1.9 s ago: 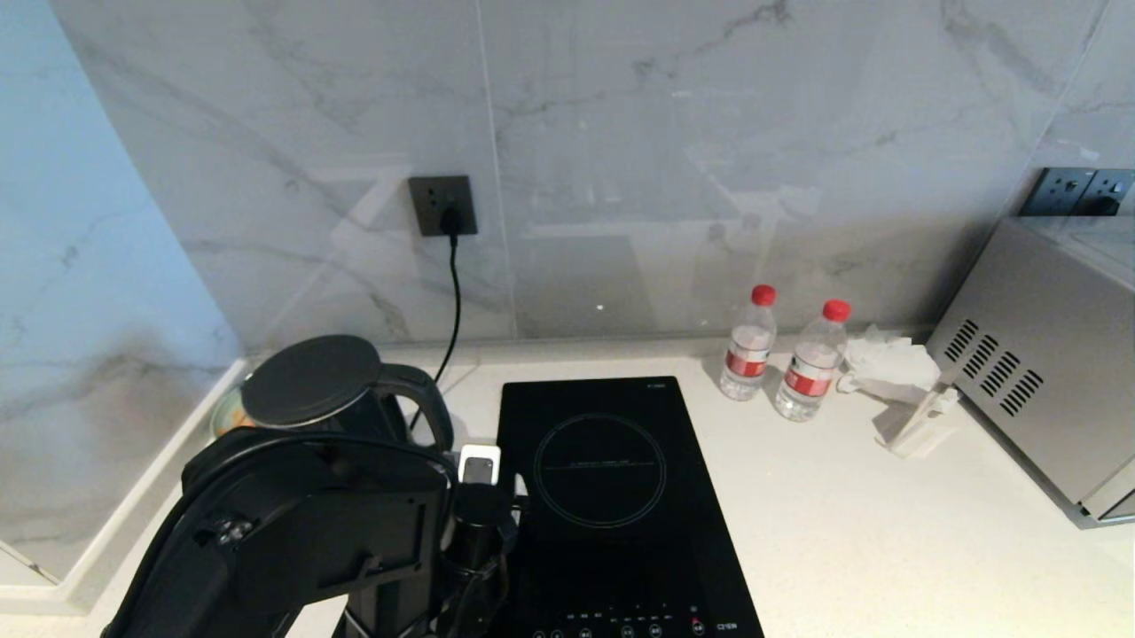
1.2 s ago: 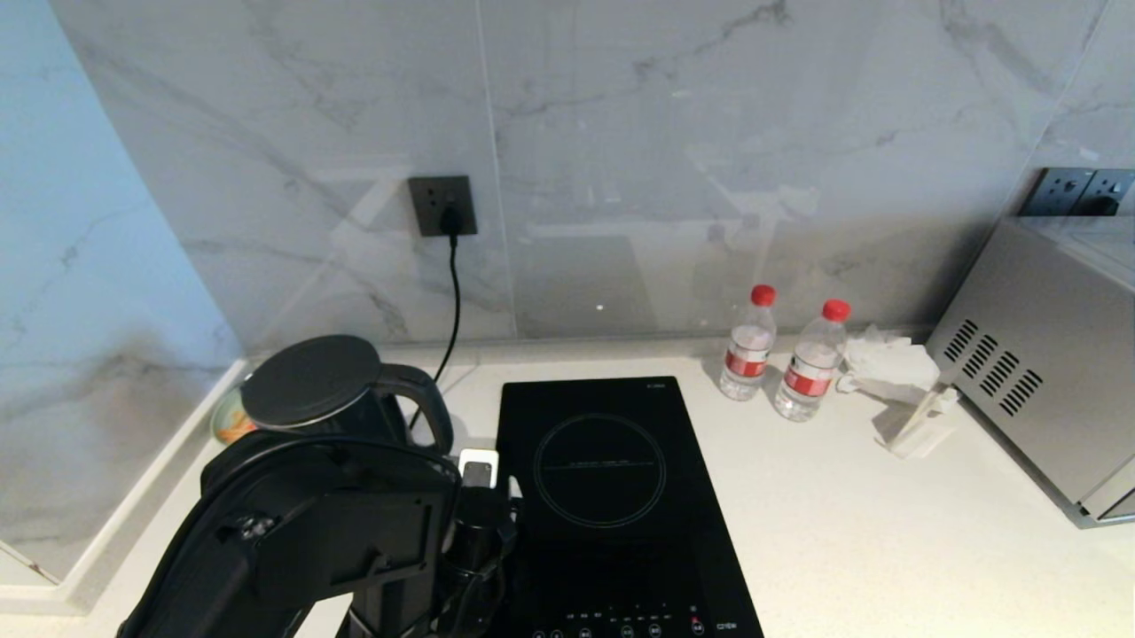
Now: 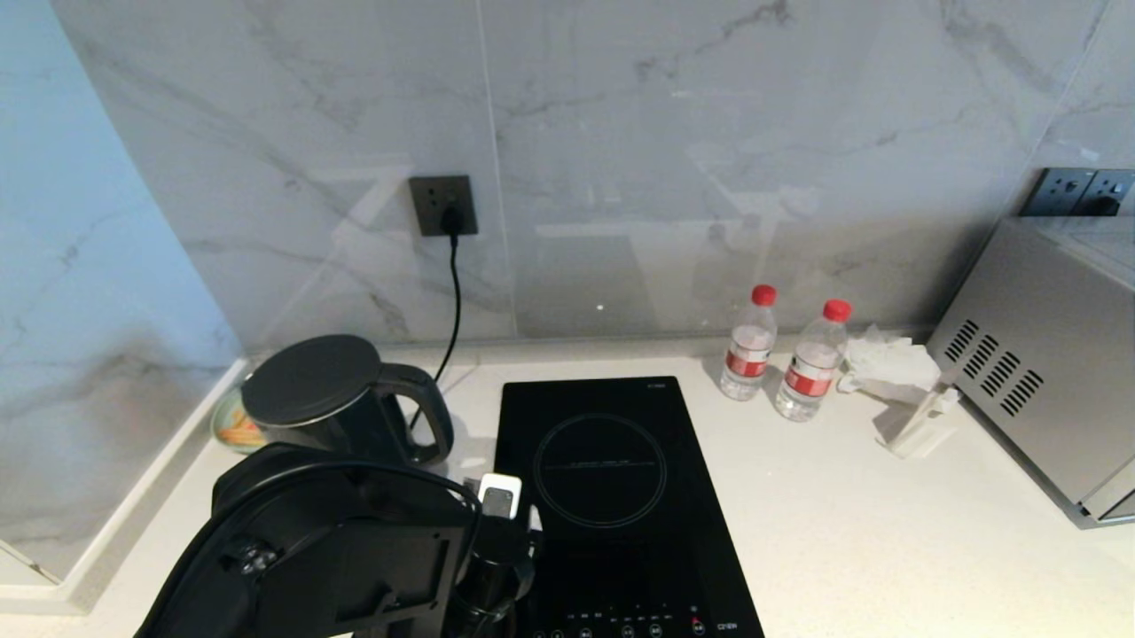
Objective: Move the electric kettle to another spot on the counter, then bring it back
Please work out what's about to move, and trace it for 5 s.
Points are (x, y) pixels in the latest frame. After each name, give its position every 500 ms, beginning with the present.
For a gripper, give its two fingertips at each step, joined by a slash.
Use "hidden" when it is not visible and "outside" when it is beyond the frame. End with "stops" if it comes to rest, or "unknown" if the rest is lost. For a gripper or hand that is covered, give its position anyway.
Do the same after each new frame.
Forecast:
robot's left gripper: (457, 493)/(533, 502) (454, 488)/(528, 499) (452, 493)/(526, 501) (453, 509)/(531, 513) (463, 507)/(541, 506) (467, 501)/(545, 490) (478, 503)/(555, 489) (462, 497)/(535, 478) (462, 497)/(536, 479) (457, 489)/(530, 470) (446, 490)/(520, 471)

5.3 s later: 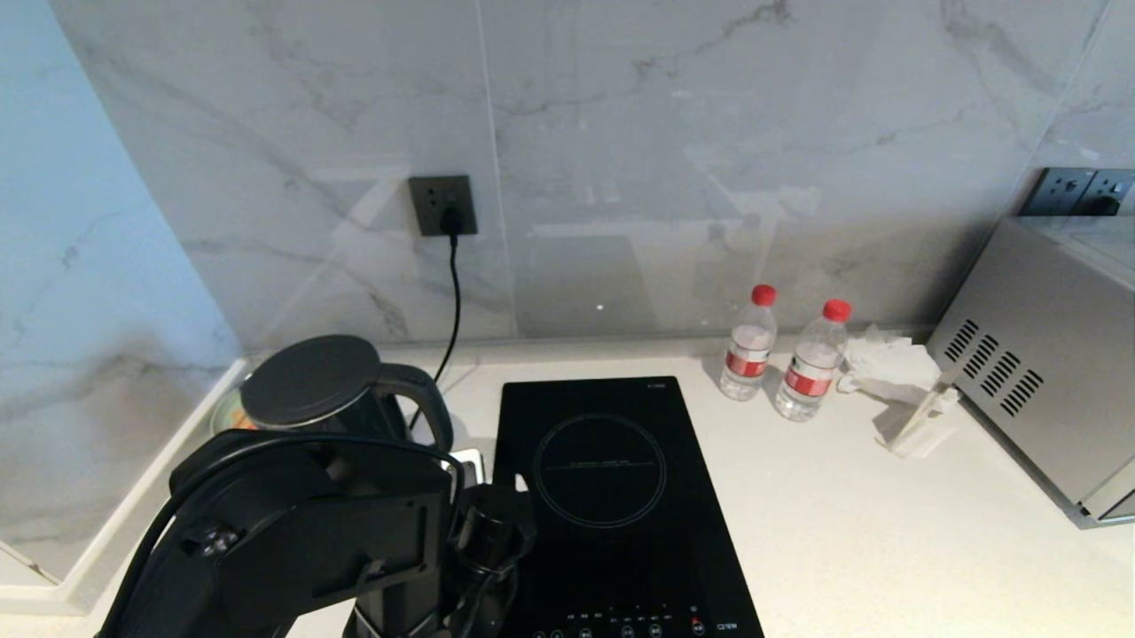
robot's left gripper: (446, 488)/(520, 470) (448, 479)/(523, 461) (449, 477)/(523, 460) (431, 488)/(506, 473) (430, 488)/(505, 472) (440, 483)/(514, 467) (439, 482)/(513, 466) (447, 514)/(525, 506) (445, 508)/(530, 505) (426, 487)/(519, 481) (437, 431)/(527, 420)

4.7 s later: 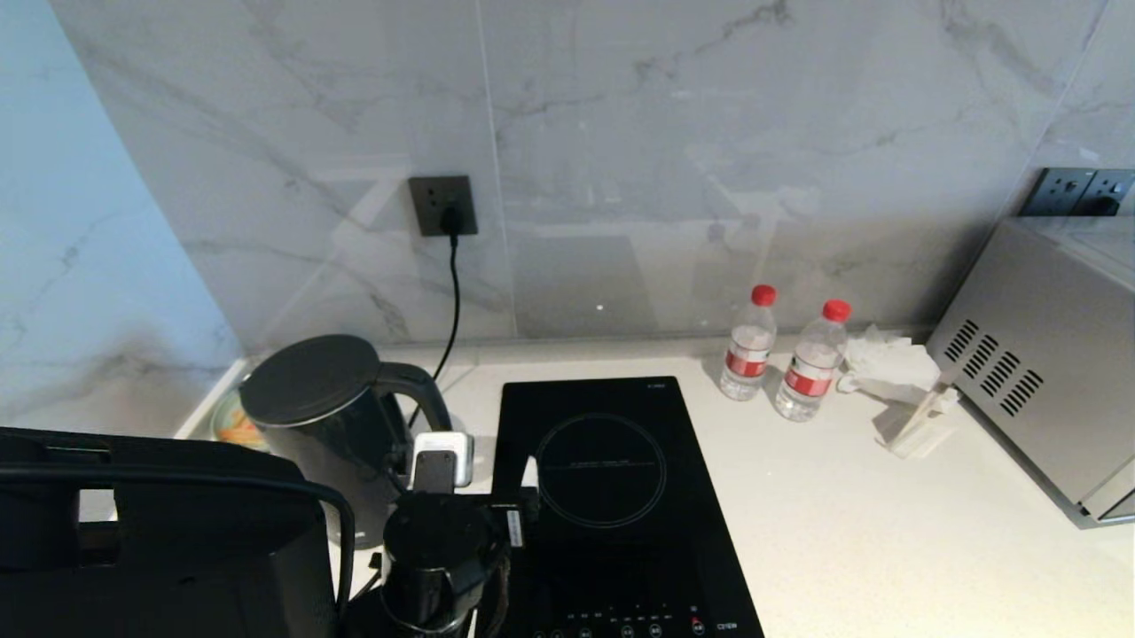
robot's left gripper: (438, 458)/(531, 452) (417, 425)/(506, 410) (413, 411)/(501, 393) (408, 402)/(492, 382) (404, 394)/(485, 373) (391, 396)/(474, 372) (417, 412)/(502, 392) (422, 399)/(505, 378) (405, 392)/(485, 369) (402, 388)/(483, 365) (399, 380)/(481, 356)

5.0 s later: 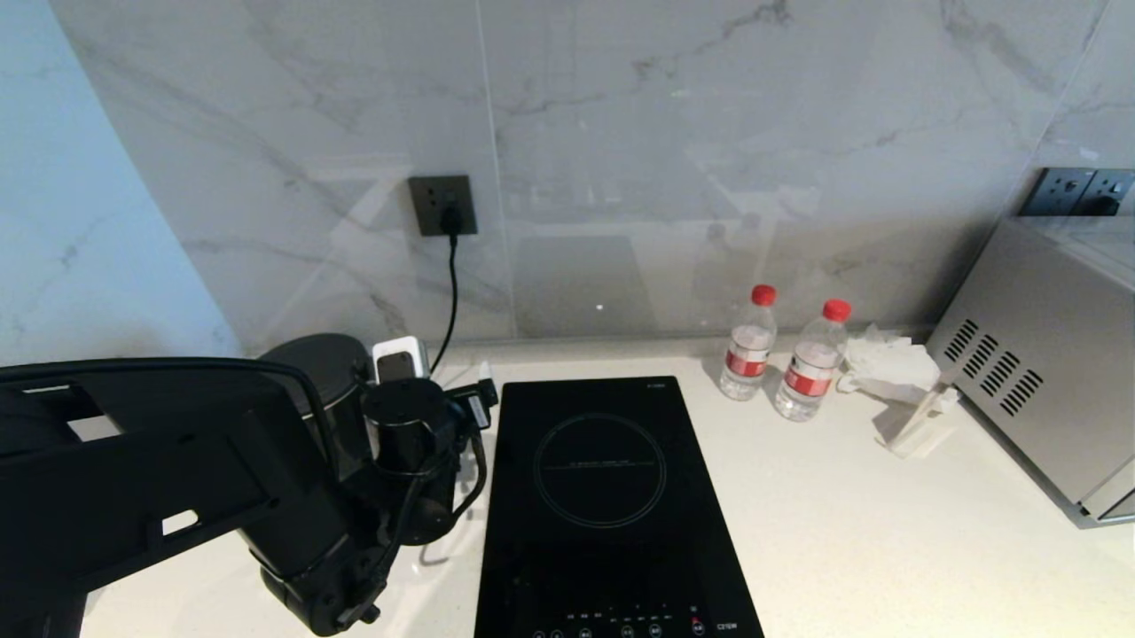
robot's left gripper: (399, 380)/(481, 356) (396, 379)/(478, 355) (394, 378)/(476, 354) (391, 381)/(472, 357) (391, 380)/(473, 356) (392, 380)/(473, 356) (393, 379)/(472, 356) (423, 372)/(440, 367) (424, 370)/(441, 365) (420, 355)/(439, 351) (413, 344)/(432, 340)

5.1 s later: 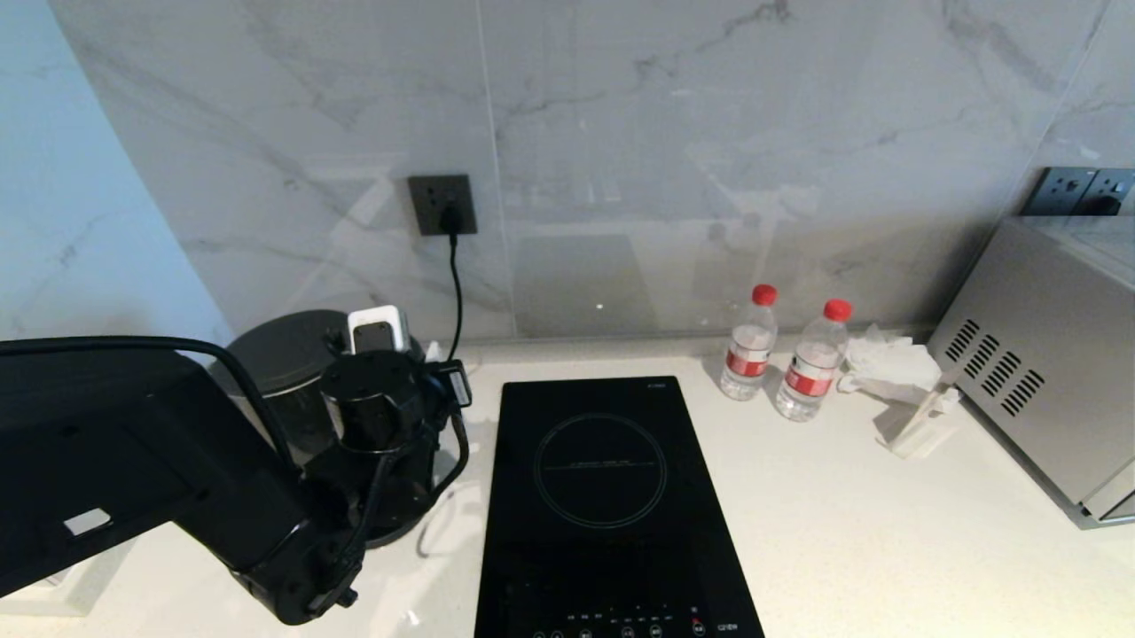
black electric kettle: (326, 422) (310, 438) (298, 452) (301, 448) (301, 447) (303, 450) (303, 449) (303, 448) (303, 454) (302, 462) (302, 470)
robot's left gripper: (412, 344)/(431, 339) (411, 364)/(432, 360) (403, 377)/(424, 373) (405, 374)/(426, 371) (405, 371)/(426, 367) (406, 373)/(427, 369) (405, 371)/(426, 368) (405, 371)/(427, 367) (407, 371)/(428, 367) (413, 387)/(435, 384) (407, 392)/(430, 389)

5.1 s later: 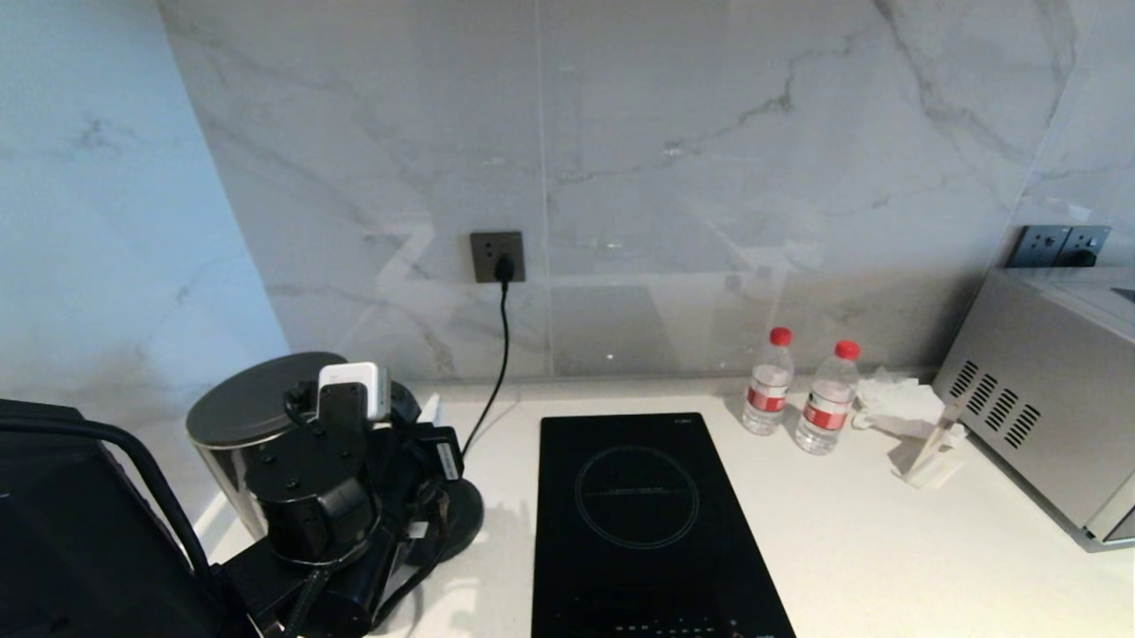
black electric kettle: (301, 471) (278, 504) (254, 536) (248, 548) (252, 546) (252, 546) (245, 547) (222, 549) (198, 552) (224, 521) (268, 502)
robot's left gripper: (407, 392)/(430, 389) (388, 445)/(412, 444) (369, 476)/(394, 474) (369, 475)/(394, 473) (370, 473)/(395, 472) (369, 472)/(394, 470) (368, 472)/(393, 470) (367, 471)/(392, 469) (308, 458)/(334, 453) (295, 436)/(319, 429) (342, 407)/(364, 402)

